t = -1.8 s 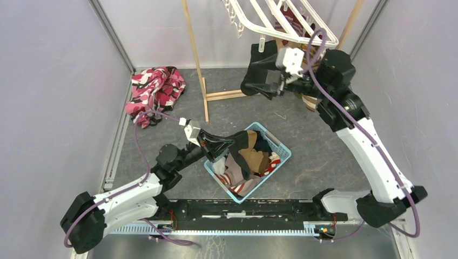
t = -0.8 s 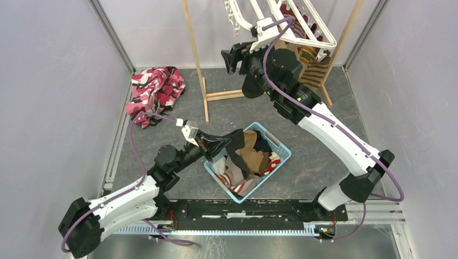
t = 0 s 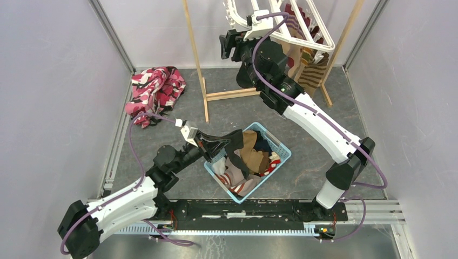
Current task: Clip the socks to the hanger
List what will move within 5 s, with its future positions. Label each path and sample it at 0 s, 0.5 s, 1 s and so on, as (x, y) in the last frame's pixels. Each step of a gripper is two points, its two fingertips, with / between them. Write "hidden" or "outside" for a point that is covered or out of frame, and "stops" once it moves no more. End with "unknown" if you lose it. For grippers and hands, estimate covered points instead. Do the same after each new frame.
black sock: (250, 64) (253, 64) (251, 57) (252, 58) (251, 56) (262, 56) (288, 67) (329, 58) (346, 42) (340, 48) (319, 67)
white clip hanger: (278, 15) (281, 16) (283, 16) (286, 17) (287, 17) (293, 13) (306, 10) (306, 7) (311, 4) (308, 6) (307, 10)
robot's right gripper: (222, 35)/(242, 32) (224, 26)/(244, 23) (225, 17)/(244, 16) (234, 12)/(244, 12) (237, 13)/(240, 13) (243, 20)/(256, 16) (273, 22)/(289, 18) (303, 23)/(321, 20) (321, 30)/(338, 22) (326, 53)/(339, 37) (326, 79)/(340, 53)

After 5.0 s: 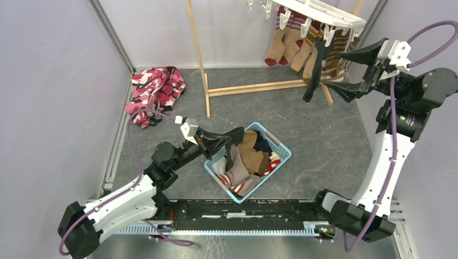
robot's right gripper: (326, 80)/(339, 54) (328, 53)/(350, 15) (318, 31)/(341, 2) (312, 38)/(335, 11) (304, 78)/(324, 53) (292, 58)/(310, 45) (290, 43)/(307, 36) (292, 32)/(307, 27) (293, 27)/(307, 22) (293, 27)/(306, 21) (295, 24)/(306, 19)

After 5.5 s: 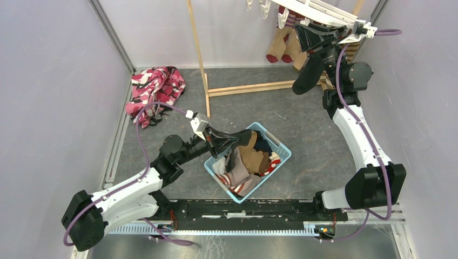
black sock: (237, 144) (251, 126) (276, 93) (286, 75) (289, 72) (291, 68) (290, 63) (289, 62) (290, 61) (290, 66) (291, 68)
robot's left gripper: (238, 137)/(238, 137) (252, 115)/(252, 115) (278, 81)/(278, 81) (285, 58)/(285, 58) (291, 54)/(291, 54) (292, 50)/(292, 50) (292, 48)/(292, 48) (292, 44)/(292, 44) (293, 43)/(293, 43) (293, 42)/(293, 42) (292, 57)/(292, 57)

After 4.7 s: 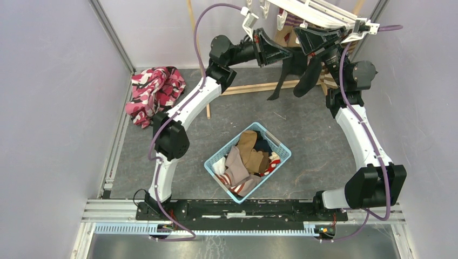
black sock: (291, 69) (291, 67) (284, 67) (291, 63) (287, 66) (284, 67) (281, 67) (284, 66) (284, 66) (283, 65) (287, 64)
robot's left gripper: (292, 53)/(292, 53) (294, 54)/(294, 54) (295, 44)/(295, 44) (295, 46)/(295, 46) (295, 46)/(295, 46) (295, 45)/(295, 45) (293, 43)/(293, 43) stops
robot's right gripper: (297, 26)/(299, 25) (296, 28)/(298, 26) (295, 28)/(297, 27) (294, 29)/(297, 27) (294, 29)/(297, 27) (295, 29)/(297, 27) (294, 29)/(297, 27) (294, 29)/(297, 27) (293, 30)/(296, 28) (293, 31)/(296, 28) (290, 35)/(295, 30)

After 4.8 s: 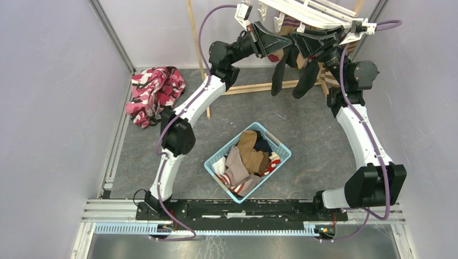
black sock: (283, 65) (290, 61) (293, 55) (294, 55) (293, 60) (294, 59) (294, 58) (291, 60) (289, 56) (276, 51) (275, 53)
black sock: (309, 72) (311, 66) (319, 63) (319, 64) (316, 68) (314, 69) (315, 68) (314, 67) (311, 62) (299, 62) (298, 63)
white clip hanger: (305, 12) (303, 11) (305, 11) (305, 11) (304, 11) (304, 11) (304, 11) (302, 10) (299, 8) (285, 2) (276, 8)
wooden rack: (270, 50) (270, 50) (270, 50) (270, 50) (270, 50) (270, 50) (270, 50) (269, 50) (268, 50) (261, 50) (258, 51)
robot's left gripper: (292, 41)/(292, 41) (292, 41)/(292, 41) (285, 63)/(284, 63) (250, 97)/(252, 106) (221, 134)/(227, 147) (216, 136)/(223, 149) (216, 137)/(224, 149) (218, 138)/(225, 149) (218, 138)/(225, 149) stops
robot's right gripper: (292, 32)/(296, 29) (290, 37)/(300, 28) (299, 54)/(315, 39) (309, 88)/(326, 66) (321, 55)/(345, 25) (314, 30)/(333, 5) (314, 29)/(328, 11) (311, 21)/(314, 16) (305, 19)/(308, 13) (291, 8)/(293, 3) (296, 7)/(298, 2)

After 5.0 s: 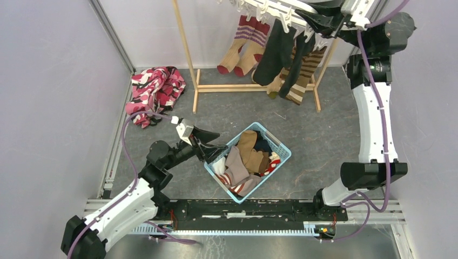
black sock: (275, 53) (302, 58) (319, 59) (330, 59) (344, 56) (348, 52) (343, 60) (344, 55) (321, 66) (310, 68) (314, 66)
black sock: (298, 63) (323, 67) (333, 64) (344, 59) (351, 50) (356, 45) (354, 54) (354, 52) (334, 68) (328, 70) (331, 67)
white clip hanger: (276, 8) (290, 11) (295, 16) (307, 16) (316, 15) (314, 14) (310, 18) (311, 16) (303, 17) (297, 17) (297, 17)
robot's right gripper: (298, 8)/(300, 3) (319, 20)/(322, 15) (338, 23)/(346, 12) (357, 15)/(369, 4) (368, 3)/outside outside (380, 19)/(405, 11) (367, 54)/(395, 41) (336, 111)/(355, 94) (302, 141)/(310, 121) (298, 132)/(310, 114)

